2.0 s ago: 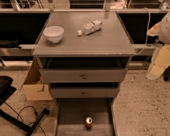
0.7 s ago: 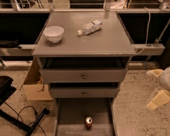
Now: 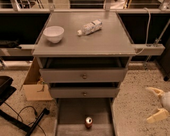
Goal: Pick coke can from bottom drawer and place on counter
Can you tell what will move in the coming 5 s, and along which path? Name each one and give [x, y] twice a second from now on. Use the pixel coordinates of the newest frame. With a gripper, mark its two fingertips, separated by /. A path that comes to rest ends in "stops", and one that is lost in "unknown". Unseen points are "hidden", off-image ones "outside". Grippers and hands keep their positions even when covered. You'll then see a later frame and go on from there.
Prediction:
robot gripper with yellow fingers: [146, 89]/[145, 122] [143, 93]/[143, 124] [136, 96]/[136, 125] [127, 97]/[126, 125] [119, 100]/[118, 127] [117, 103]/[115, 129] [112, 104]/[110, 130] [105, 106]/[104, 131] [99, 108]/[98, 132] [94, 109]/[94, 131] [88, 113]/[88, 128]

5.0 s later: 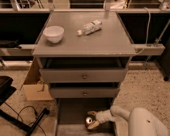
red coke can: [89, 123] [88, 121] [88, 122] [96, 118] [105, 112] [111, 96] [116, 80] [121, 66] [124, 52] [123, 42] [115, 37]
robot gripper with yellow fingers: [88, 113]/[88, 128] [86, 115]/[86, 126] [86, 117]/[86, 127] [93, 113]/[95, 123] [102, 106]/[104, 117] [107, 89]/[109, 101] [112, 73]/[114, 86] [118, 57]/[119, 69] [122, 43]/[121, 54] [122, 32]/[119, 42] [114, 28]/[111, 36]

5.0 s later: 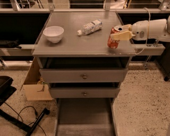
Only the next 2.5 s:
red coke can: [115, 37] [112, 36] [110, 36] [110, 35] stops
robot gripper with yellow fingers: [114, 28]/[111, 36] [112, 27]/[108, 35] [109, 27]/[105, 33] [109, 26]/[105, 34] [109, 26]/[104, 35] [108, 25]/[104, 36]

